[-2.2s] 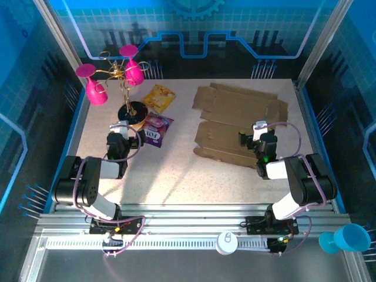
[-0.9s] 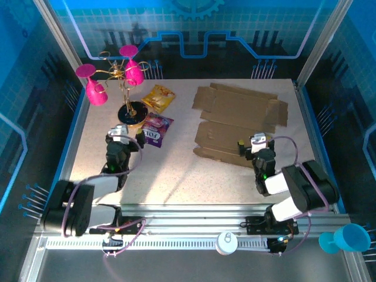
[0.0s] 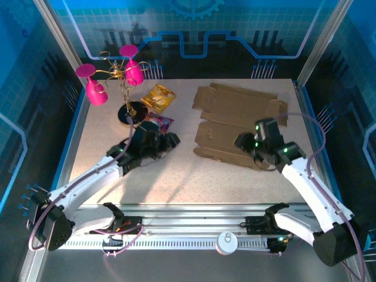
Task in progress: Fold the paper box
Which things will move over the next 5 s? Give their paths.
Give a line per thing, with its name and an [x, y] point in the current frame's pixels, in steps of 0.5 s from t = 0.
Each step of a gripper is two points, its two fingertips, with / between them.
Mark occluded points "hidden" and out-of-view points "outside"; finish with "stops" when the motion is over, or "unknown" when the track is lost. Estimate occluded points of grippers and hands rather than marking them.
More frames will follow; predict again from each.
brown cardboard box: [238, 125] [238, 125] [238, 125] [238, 125] [238, 125] [238, 123] [240, 116] [240, 111] [237, 107] [232, 100] [228, 98]
robot's left gripper: [172, 146]/[178, 140] [195, 163]/[198, 158] [202, 160]/[204, 155] [202, 159]/[204, 153] [202, 159]/[203, 153] [203, 152]/[203, 152] [208, 130]/[209, 130] [209, 128]/[209, 128] [208, 126]/[208, 126] [168, 110]/[168, 93] [172, 121]/[170, 104]
robot's right gripper: [238, 141]/[246, 147] [237, 162]/[240, 171] [237, 159]/[239, 168] [237, 160]/[238, 168] [236, 159]/[238, 167] [237, 160]/[239, 168] [237, 131]/[243, 141] [232, 132]/[234, 144] [230, 130]/[230, 130] [237, 102]/[237, 102] [245, 96]/[245, 96]

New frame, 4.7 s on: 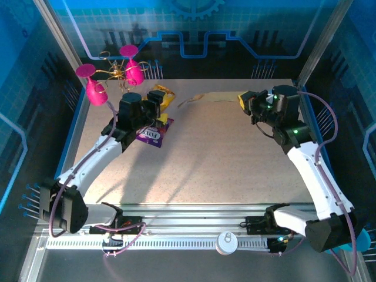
brown cardboard box: [229, 97] [228, 99] [225, 101] [219, 102] [213, 108] [214, 97] [214, 95] [213, 97] [213, 98] [217, 102] [217, 100]
pink goblet: [93, 86] [93, 86] [93, 86] [93, 86] [94, 86] [105, 90] stops
pink goblet: [132, 66] [132, 66] [132, 66] [132, 66] [131, 64] [127, 61] stops
robot's left gripper: [166, 114]/[166, 96] [177, 125]/[173, 107] [177, 120]/[173, 107] [175, 100]/[174, 99] [179, 65]/[179, 64] [196, 46]/[196, 46] [198, 61]/[198, 60] [202, 63]/[202, 63] [200, 53]/[200, 53] [202, 57]/[203, 57] [203, 56]/[204, 55]
robot's right gripper: [240, 97]/[240, 97] [245, 96]/[245, 96] [249, 99]/[248, 99] [255, 101]/[253, 111] [263, 103]/[262, 119] [259, 102]/[260, 116] [257, 102]/[259, 115] [256, 102]/[259, 115] [222, 101]/[236, 105] [202, 108]/[224, 103] [202, 114]/[219, 107]

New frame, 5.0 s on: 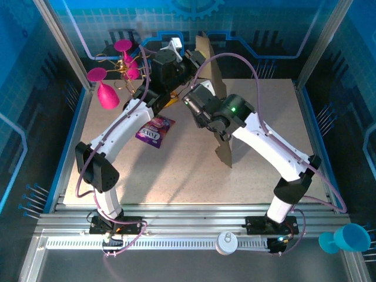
brown cardboard box: [217, 100] [221, 98] [217, 99] [213, 97] [214, 95] [227, 92] [237, 89] [239, 91] [237, 106] [232, 110] [230, 113]
robot's left gripper: [203, 56]/[204, 55] [203, 56]/[204, 56] [186, 61]/[190, 44] [163, 80]/[161, 59] [169, 99]/[166, 78] [183, 109]/[179, 87] [183, 98]/[177, 79] [190, 95]/[187, 82] [186, 82]/[186, 82] [187, 77]/[187, 77] [196, 80]/[196, 79]
robot's right gripper: [202, 114]/[219, 107] [219, 112]/[219, 112] [236, 112]/[236, 112] [244, 105]/[245, 104] [259, 95]/[260, 95] [268, 82]/[268, 82] [271, 82]/[272, 82] [271, 84]/[272, 84] [265, 93]/[271, 98] [260, 126]/[263, 140] [240, 94]/[242, 110]

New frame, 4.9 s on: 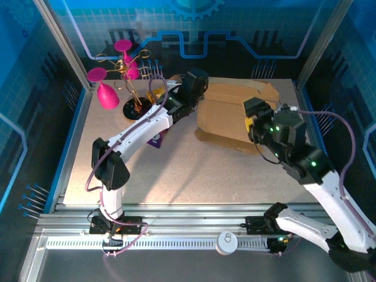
brown cardboard box: [230, 113] [230, 116] [230, 119] [230, 121] [229, 121] [229, 121] [229, 120] [227, 122] [226, 122] [225, 123] [218, 128]
robot's left gripper: [194, 79]/[194, 79] [195, 83]/[195, 83] [196, 82]/[195, 82] [195, 93]/[193, 75] [163, 96]/[166, 86] [178, 91]/[184, 81] [187, 95]/[194, 86] [191, 93]/[195, 87] [192, 100]/[196, 93] [193, 94]/[195, 88] [189, 98]/[190, 98]
robot's right gripper: [245, 102]/[247, 118] [228, 80]/[230, 92] [235, 80]/[235, 86] [247, 82]/[247, 83] [251, 85]/[251, 86] [250, 86]/[250, 87] [249, 87]/[249, 87] [249, 86]/[249, 86] [248, 87]/[248, 87] [248, 88]/[248, 88] [243, 94]/[242, 105]

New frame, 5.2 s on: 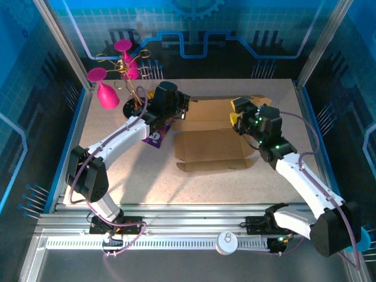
brown cardboard box: [214, 131] [214, 132] [214, 132] [218, 129] [223, 125] [231, 116] [234, 113] [236, 113] [238, 112] [240, 114] [237, 116]
robot's left gripper: [189, 100]/[189, 100] [188, 101]/[188, 101] [187, 101]/[187, 101] [189, 101]/[189, 101] [174, 104]/[178, 90] [154, 133]/[155, 129] [173, 125]/[175, 118] [182, 115]/[185, 108] [190, 117]/[193, 110] [193, 123]/[200, 117] [190, 123]/[200, 118]
robot's right gripper: [233, 101]/[232, 113] [222, 94]/[220, 105] [219, 92]/[218, 102] [217, 93]/[216, 98] [227, 91]/[227, 92] [241, 84]/[240, 84] [248, 81]/[248, 81] [250, 82]/[250, 82] [250, 81]/[250, 81] [251, 79]/[251, 79] [249, 82]/[249, 82]

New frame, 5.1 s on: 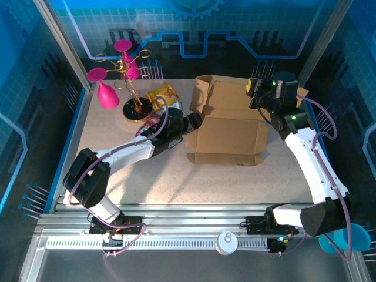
brown cardboard box: [237, 117] [228, 127] [231, 123] [233, 126] [233, 133] [231, 136] [230, 134] stops
robot's left gripper: [189, 123]/[199, 118] [178, 132]/[188, 126] [170, 146]/[179, 139] [161, 136]/[169, 129] [168, 126]/[174, 121] [168, 130]/[174, 126] [174, 131]/[180, 131] [183, 132]/[190, 134] [189, 134]/[196, 137] [189, 139]/[194, 143] [184, 135]/[187, 138]
robot's right gripper: [249, 83]/[249, 83] [241, 91]/[241, 91] [234, 92]/[234, 92] [233, 101]/[233, 101] [231, 106]/[231, 106] [229, 112]/[229, 112] [227, 109]/[227, 110] [226, 109]/[226, 109] stops

